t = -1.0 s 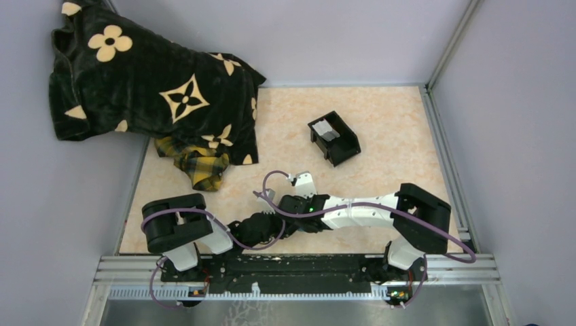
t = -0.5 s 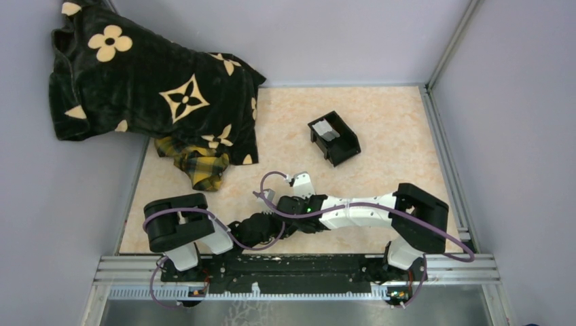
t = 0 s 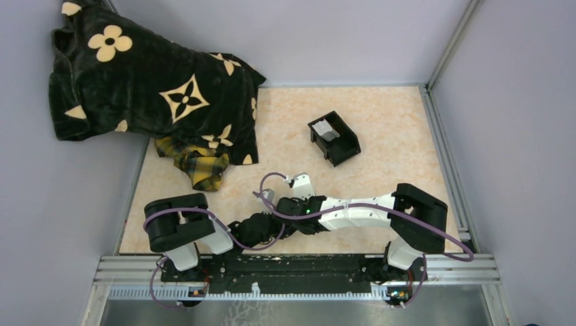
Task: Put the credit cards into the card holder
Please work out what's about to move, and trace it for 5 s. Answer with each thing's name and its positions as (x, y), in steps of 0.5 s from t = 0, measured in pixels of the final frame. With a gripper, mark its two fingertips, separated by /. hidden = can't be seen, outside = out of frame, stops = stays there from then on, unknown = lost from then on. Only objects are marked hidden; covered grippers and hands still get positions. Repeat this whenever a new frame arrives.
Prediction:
robot's left gripper: (300, 224)/(302, 224) (300, 225)/(302, 225) (301, 225)/(302, 225) (301, 225)/(302, 225) (301, 225)/(303, 225) (301, 225)/(303, 226) (301, 226)/(303, 226) (303, 227)/(304, 227) (308, 231)/(309, 232) (313, 234)/(315, 234) (313, 233)/(314, 233)
robot's right gripper: (311, 213)/(311, 213) (311, 212)/(311, 212) (312, 212)/(312, 212) (313, 209)/(313, 209) (313, 211)/(313, 211) (313, 212)/(313, 212) (313, 212)/(313, 212) (313, 213)/(313, 213) (318, 218)/(318, 218) stops

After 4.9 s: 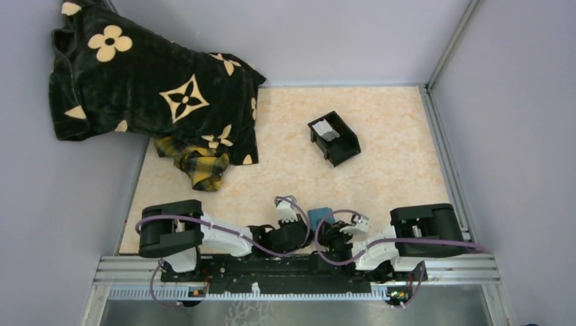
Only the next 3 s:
blue card holder: (322, 222) (322, 223) (321, 223) (319, 222) (318, 221) (306, 218) (295, 219)
robot's left gripper: (313, 233)/(314, 233) (312, 232)/(313, 232) (310, 231)/(312, 231) (303, 226)/(305, 226) (292, 222)/(299, 222) (276, 219)/(278, 219) (264, 210)/(268, 210)
robot's right gripper: (322, 220)/(322, 220) (318, 224)/(320, 224) (334, 232)/(341, 234) (343, 222)/(349, 224) (339, 216)/(345, 216) (324, 215)/(328, 215) (311, 208)/(315, 209)

